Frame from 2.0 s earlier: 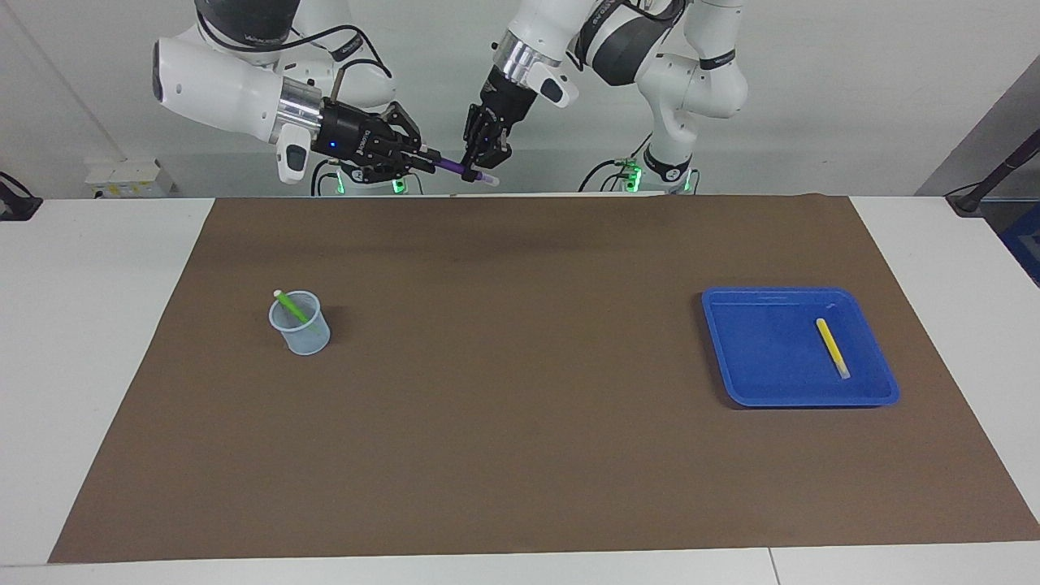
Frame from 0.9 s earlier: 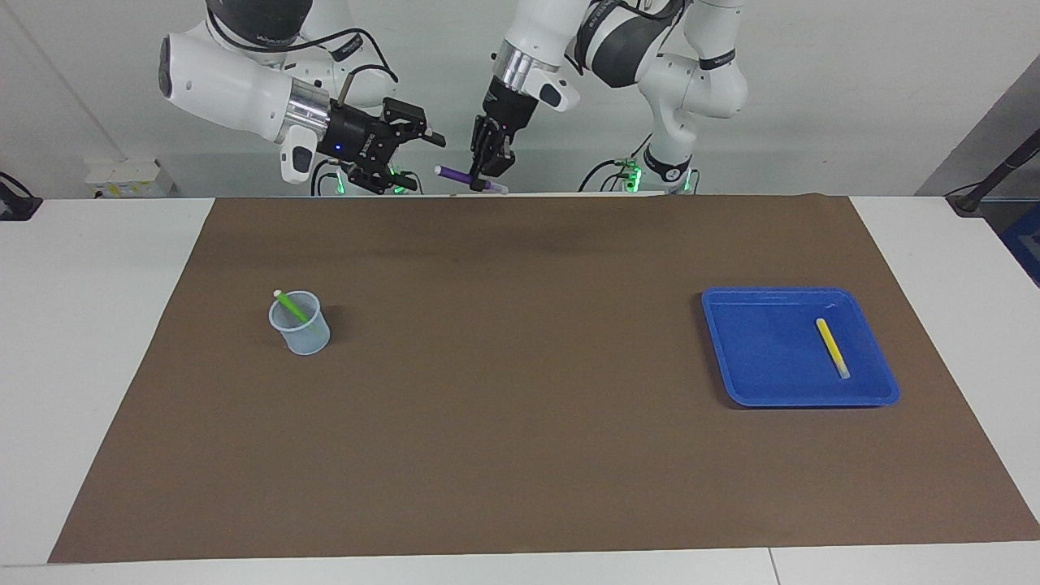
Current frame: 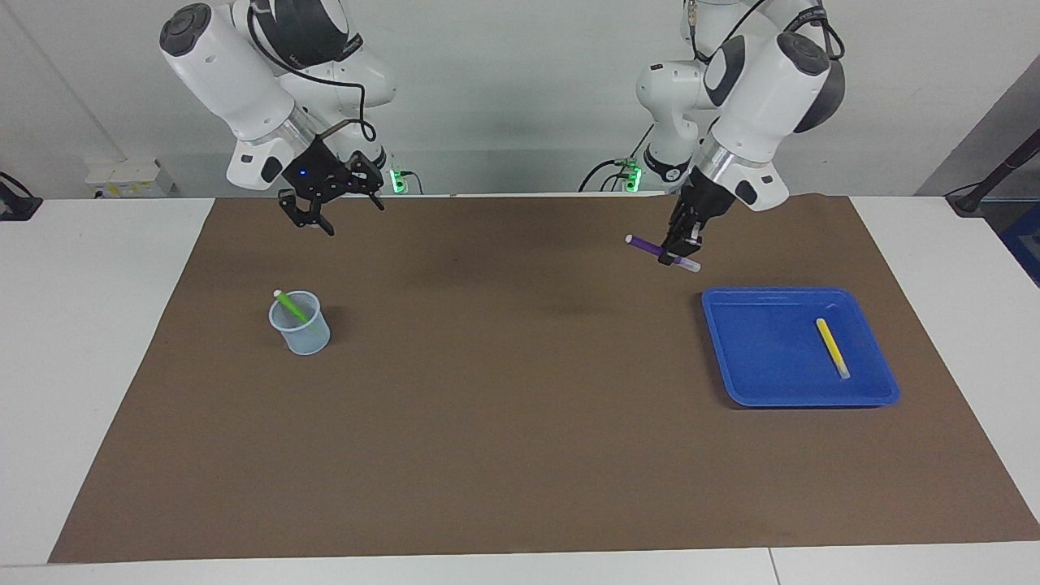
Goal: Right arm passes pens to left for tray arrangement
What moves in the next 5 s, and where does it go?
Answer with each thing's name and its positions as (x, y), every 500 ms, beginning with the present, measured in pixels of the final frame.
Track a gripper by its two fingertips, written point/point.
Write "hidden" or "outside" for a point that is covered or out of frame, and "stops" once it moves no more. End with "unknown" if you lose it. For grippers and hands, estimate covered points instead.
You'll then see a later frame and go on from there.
purple pen: (663, 253) (733, 255) (789, 290) (798, 320) (803, 333) (802, 335) stops
robot's left gripper: (664, 262)/(664, 256) (732, 262)/(735, 258) (787, 294)/(794, 292) (794, 325)/(802, 325) (798, 338)/(806, 338) (796, 339)/(807, 339) (804, 323)/(819, 322) (776, 299)/(792, 294) (697, 248)/(714, 237) (632, 219)/(654, 192) (625, 227)/(645, 195)
robot's right gripper: (334, 231)/(380, 208) (297, 248)/(349, 231) (271, 262)/(323, 249) (260, 277)/(311, 264) (253, 301)/(304, 288) (259, 307)/(304, 295) (267, 307)/(300, 299) (271, 306)/(301, 298) (279, 304)/(295, 300) (286, 303)/(287, 303) (273, 304)/(298, 297)

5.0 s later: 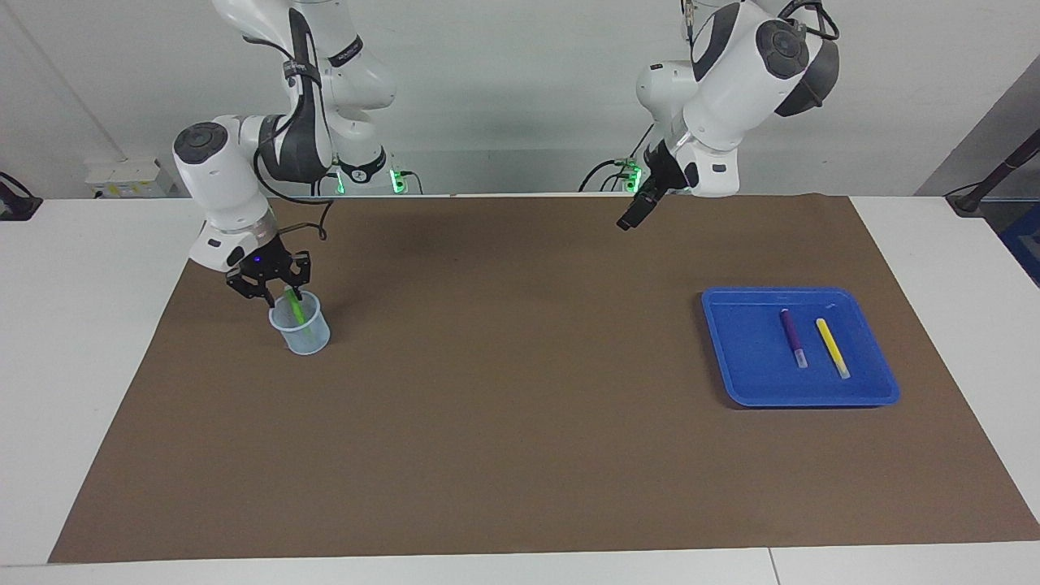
green pen: (301, 315) (301, 315) (301, 315) (301, 315) (301, 315) (301, 315) (300, 315) (295, 306) (286, 288) (302, 246) (349, 228)
robot's right gripper: (273, 304)/(298, 298) (272, 300)/(297, 293) (272, 299)/(298, 292) (274, 298)/(299, 291) (277, 296)/(298, 291) (281, 295)/(296, 291) (285, 294)/(293, 292) (283, 294)/(292, 292) (270, 266)/(279, 263) (283, 227)/(292, 224) (329, 211)/(337, 206)

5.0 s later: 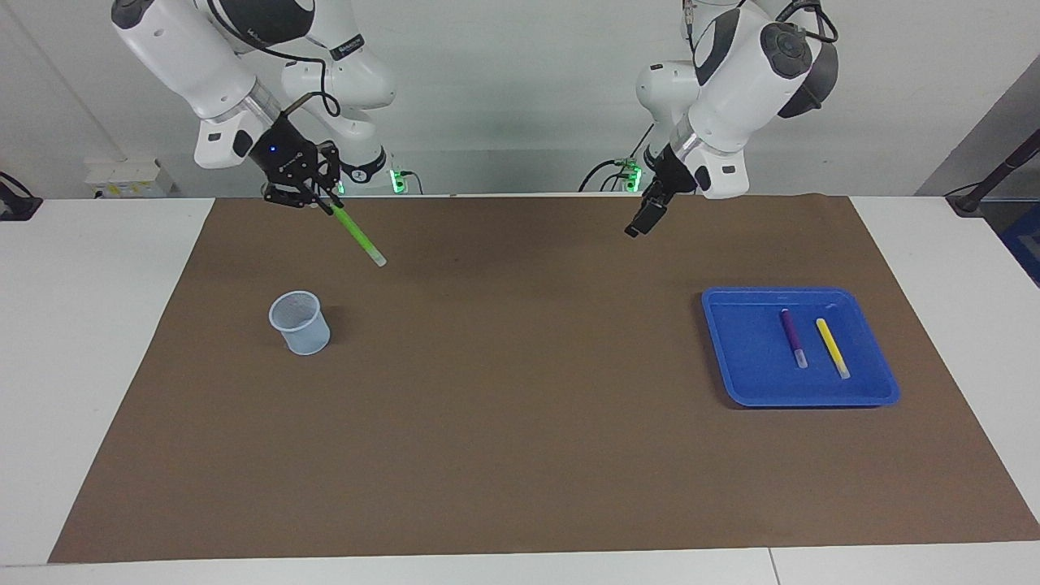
green pen: (351, 228) (404, 211) (431, 197) (458, 184) (464, 183) (466, 182) (468, 180) (473, 175) stops
robot's left gripper: (631, 233)/(646, 200) (626, 236)/(635, 201) (574, 225)/(578, 190) (508, 200)/(505, 168) (467, 180)/(467, 152) (464, 200)/(466, 173) (460, 192)/(463, 172) (465, 189)/(466, 186) stops
robot's right gripper: (331, 211)/(339, 206) (384, 197)/(390, 190) (408, 186)/(414, 179) (436, 176)/(441, 168) (441, 174)/(446, 165) (442, 174)/(447, 165) (444, 172)/(449, 164) (450, 168)/(454, 160) stops

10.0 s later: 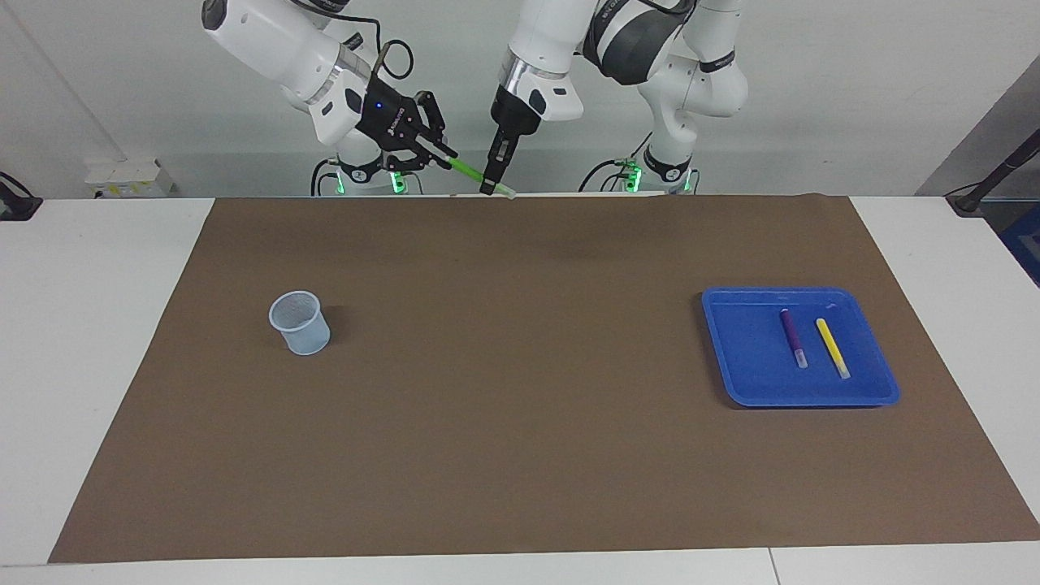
green pen: (474, 174) (474, 177) (474, 177) (474, 177) (474, 177) (475, 178) (480, 180) (511, 192) (631, 231) (714, 258) (762, 286)
robot's left gripper: (485, 192)/(489, 181) (483, 190)/(484, 184) (483, 190)/(484, 185) (483, 190)/(484, 185) (483, 190)/(484, 185) (483, 190)/(484, 185) (481, 189)/(482, 183) (507, 204)/(509, 199) (622, 251)/(626, 245) (722, 265)/(727, 261) (759, 296)/(766, 293)
robot's right gripper: (450, 166)/(454, 157) (449, 167)/(453, 159) (448, 168)/(453, 159) (448, 168)/(453, 159) (448, 168)/(453, 159) (448, 168)/(453, 159) (440, 176)/(459, 143) (427, 180)/(456, 133) (374, 179)/(415, 141) (308, 183)/(358, 155) (274, 183)/(331, 163)

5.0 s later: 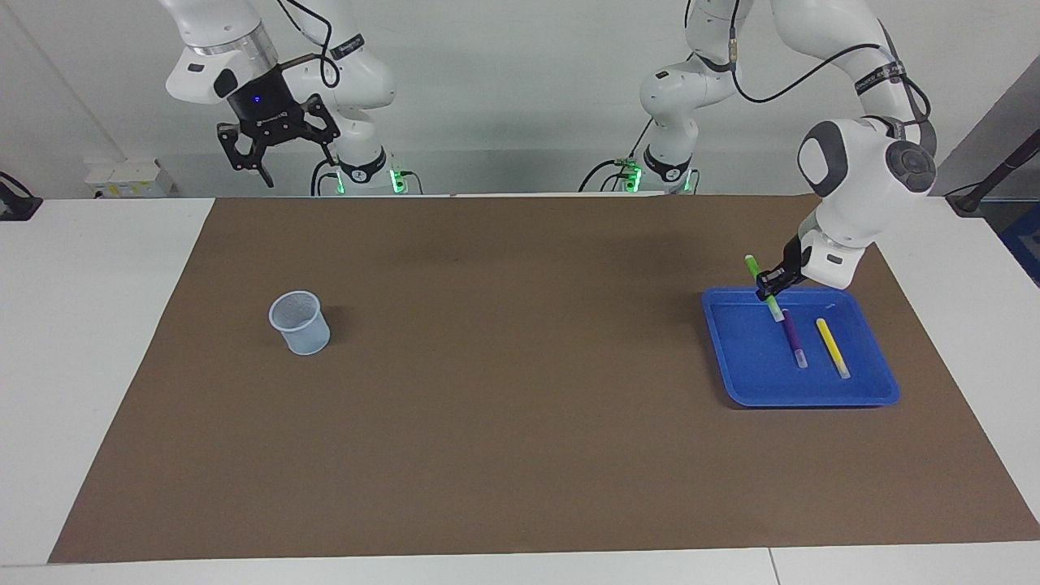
green pen: (764, 288) (765, 324) (759, 336) (752, 340) (756, 344) (773, 342) (785, 340) stops
robot's left gripper: (761, 297)/(768, 294) (764, 334)/(772, 333) (755, 345)/(763, 344) (748, 348)/(756, 348) (739, 348)/(767, 345) (758, 340)/(799, 334) (782, 299)/(824, 292) (790, 239)/(838, 232) (806, 201)/(855, 194) (799, 219)/(849, 212) (799, 236)/(848, 228)
robot's right gripper: (274, 183)/(330, 163) (266, 182)/(323, 166) (252, 185)/(308, 173) (240, 201)/(296, 193) (229, 203)/(286, 197) stops

